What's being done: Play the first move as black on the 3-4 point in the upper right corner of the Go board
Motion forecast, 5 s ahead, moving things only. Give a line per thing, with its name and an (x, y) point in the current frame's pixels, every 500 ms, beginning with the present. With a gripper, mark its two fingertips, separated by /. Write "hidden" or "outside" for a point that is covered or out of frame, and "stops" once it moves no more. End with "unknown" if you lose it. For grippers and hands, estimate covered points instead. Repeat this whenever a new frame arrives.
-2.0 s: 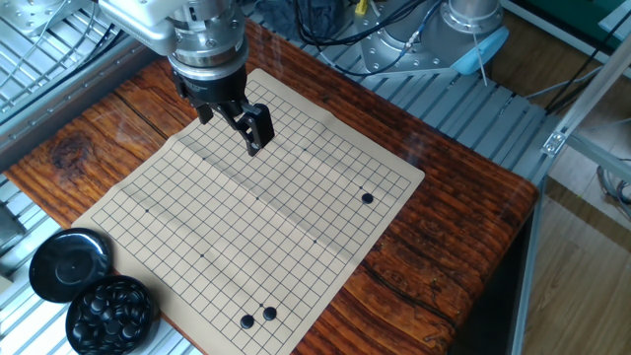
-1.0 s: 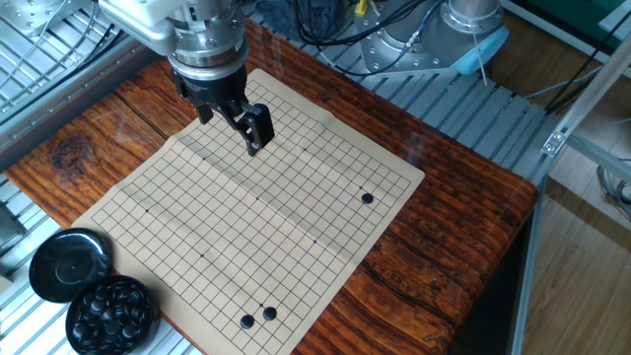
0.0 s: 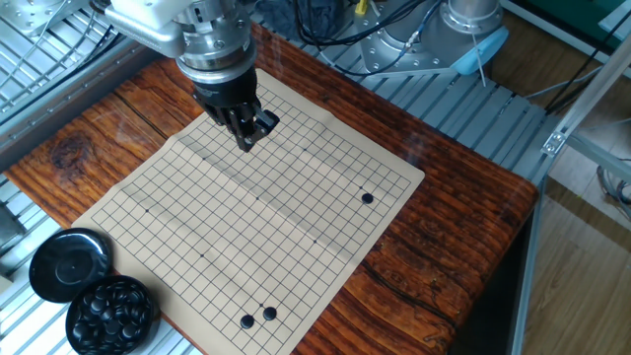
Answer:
gripper: (247, 144)/(247, 143) (242, 143)/(241, 142) (250, 155)/(249, 154) (249, 146)/(249, 146) (251, 147)/(251, 147) (249, 152)/(248, 151) (245, 156)/(244, 155) (244, 164)/(243, 163) (222, 164)/(220, 164) (175, 189)/(173, 188) (144, 215)/(141, 213)

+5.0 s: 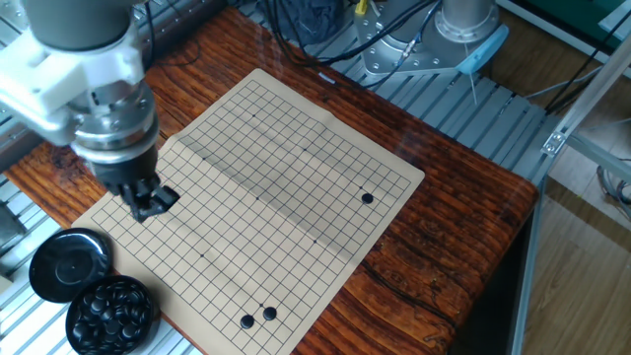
gripper: (144, 215)/(141, 213) (160, 211)/(159, 211) (164, 217)/(163, 217) (126, 246)/(124, 244) (92, 284)/(87, 280) (93, 317)/(82, 308) (98, 320)/(83, 308) (119, 315)/(106, 303) (127, 315)/(113, 303) (111, 332)/(97, 320) (121, 327)/(106, 316)

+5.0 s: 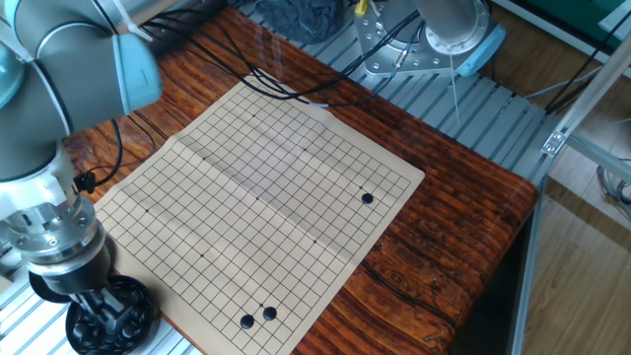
gripper: (116, 330)/(102, 319) (130, 326)/(116, 316) (134, 329)/(121, 318) (125, 332)/(112, 322) (123, 336)/(109, 326) (131, 331)/(116, 322) (133, 332)/(119, 323) (134, 335)/(121, 327) (129, 331)/(115, 324) (127, 333)/(113, 325) (135, 330)/(120, 322)

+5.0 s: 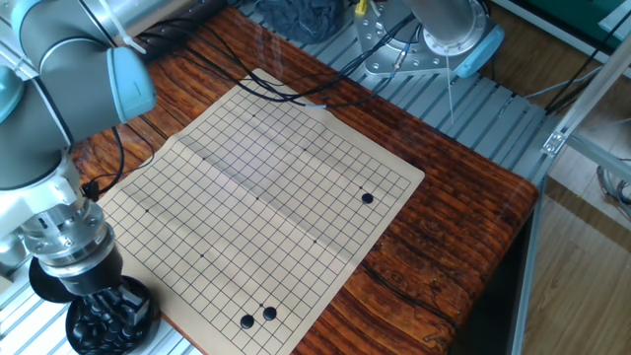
gripper: (137, 329)/(122, 321) (136, 329)/(121, 321) (127, 336)/(112, 327) (132, 333)/(117, 325) (138, 325)/(124, 315) (132, 327)/(118, 317) (133, 333)/(120, 323) (135, 339)/(121, 330) stops

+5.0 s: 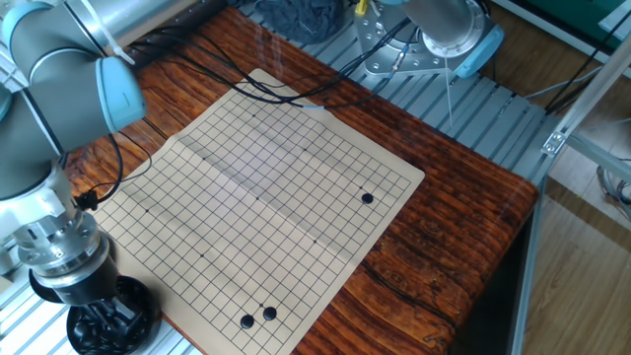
black Go stone: (125, 334) (124, 330) (126, 319) (129, 303) (115, 291) (121, 282) (151, 256) (157, 249) (151, 248) (175, 232) (219, 226)
gripper: (130, 338)/(124, 334) (127, 334)/(126, 333) (131, 320)/(130, 319) (131, 303)/(131, 302) (123, 291)/(123, 290) (119, 278)/(118, 277) (149, 257)/(148, 256) (163, 248)/(163, 247) (151, 244)/(151, 243) (166, 233)/(166, 233) (210, 223)/(210, 223)

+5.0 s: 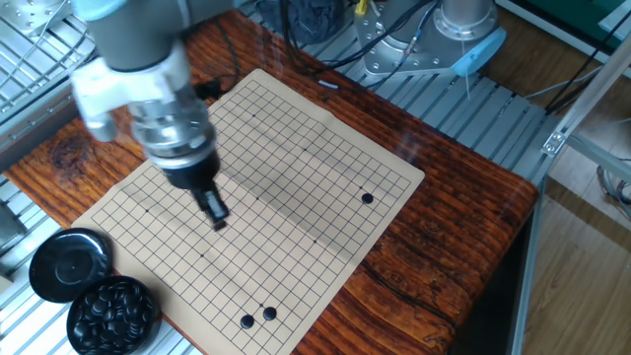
black Go stone: (219, 226) (235, 230) (238, 222) (253, 217) (280, 213) (296, 206) (289, 199) (283, 198) (299, 196) (318, 195) (319, 191)
gripper: (219, 225)/(219, 224) (235, 229)/(235, 228) (236, 218)/(236, 217) (257, 215)/(257, 215) (289, 210)/(288, 209) (298, 202)/(298, 202) (291, 194)/(291, 194) (282, 195)/(282, 195) (304, 195)/(304, 194) (320, 193)/(319, 193) (320, 189)/(319, 189)

